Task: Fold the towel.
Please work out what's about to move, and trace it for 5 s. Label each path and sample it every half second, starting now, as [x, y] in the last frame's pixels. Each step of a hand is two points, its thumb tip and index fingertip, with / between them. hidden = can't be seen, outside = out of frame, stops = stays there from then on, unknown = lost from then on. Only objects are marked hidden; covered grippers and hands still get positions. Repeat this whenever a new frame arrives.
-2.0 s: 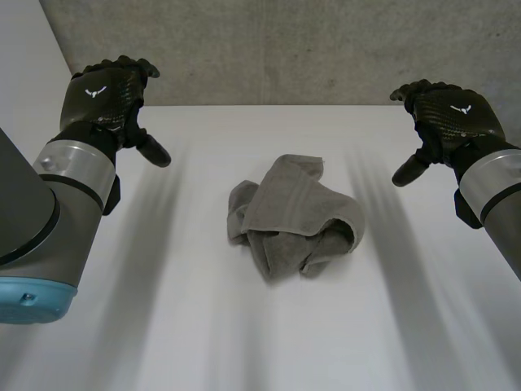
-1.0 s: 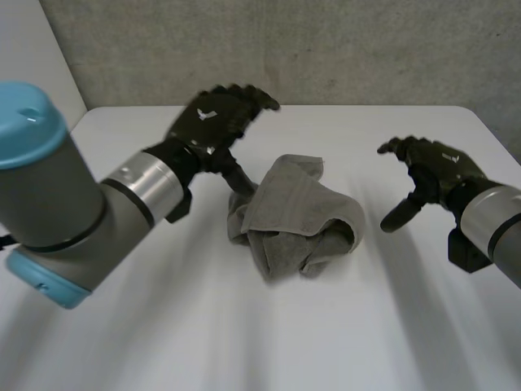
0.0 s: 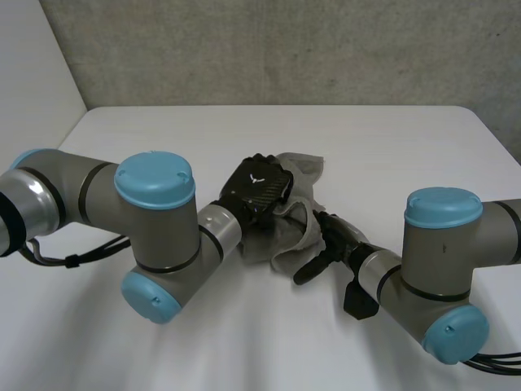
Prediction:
gray towel: [282, 215] [275, 214] [256, 229] [234, 248] [232, 248] [230, 248] [234, 218] [248, 141] [262, 64] [266, 103] [268, 170]
left robot hand: [270, 222]/[287, 195] [253, 228]/[270, 194] [221, 231]/[239, 199] [185, 234]/[204, 204] [178, 233]/[197, 204] [171, 233]/[191, 204] [167, 232]/[187, 204] outside outside outside [139, 231]/[156, 202]
right robot hand: [298, 279]/[315, 214] [298, 245]/[299, 202] [312, 237]/[294, 184] [330, 235]/[292, 165] [316, 244]/[288, 189] [303, 252]/[283, 213] [295, 257]/[280, 227] outside outside outside [367, 244]/[353, 209]

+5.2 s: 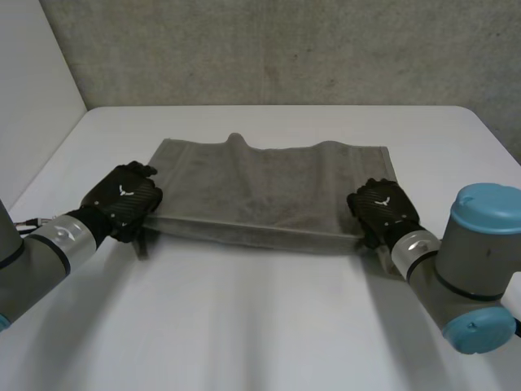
gray towel: [269, 197] [271, 196] [268, 196] [275, 190] [282, 190] [285, 201] [285, 205] [286, 209] [287, 213] [287, 215] [328, 220]
left robot hand: [139, 231]/[156, 202] [135, 234]/[152, 205] [130, 248]/[144, 220] [127, 229]/[142, 197] [107, 191]/[126, 157] [96, 173]/[118, 141] [134, 175]/[152, 146] [143, 184]/[165, 140] [139, 210]/[167, 152] [141, 229]/[169, 168] [142, 230]/[169, 166]
right robot hand: [367, 244]/[353, 209] [404, 249]/[392, 220] [415, 233]/[402, 204] [444, 218]/[431, 190] [468, 189]/[452, 161] [472, 172]/[453, 144] [431, 179]/[413, 152] [425, 175]/[405, 130] [437, 223]/[411, 165] [447, 253]/[420, 211] [489, 196]/[468, 166]

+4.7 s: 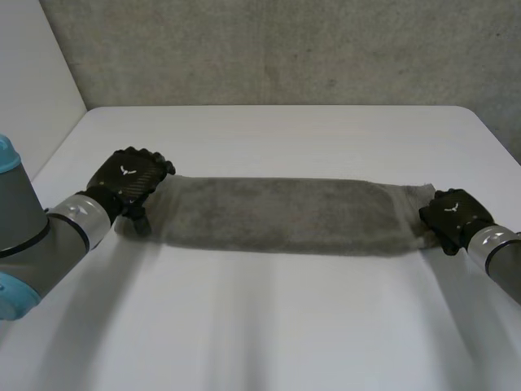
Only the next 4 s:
gray towel: [287, 216] [356, 222] [305, 223] [298, 223] [299, 224] [290, 225] [268, 224] [264, 225] [262, 228]
left robot hand: [144, 232]/[172, 171] [141, 228]/[168, 163] [142, 221]/[169, 155] [212, 197]/[241, 124] [243, 212]/[269, 144] [187, 193]/[204, 118] [163, 185]/[174, 109] [212, 195]/[223, 125] [223, 256]/[231, 198]
right robot hand: [449, 250]/[424, 219] [515, 160]/[497, 130] [289, 228]/[261, 198] [358, 223]/[333, 160] [391, 259]/[368, 218] [355, 215]/[329, 180] [265, 261]/[223, 220] [305, 227]/[274, 152] [294, 252]/[279, 194]

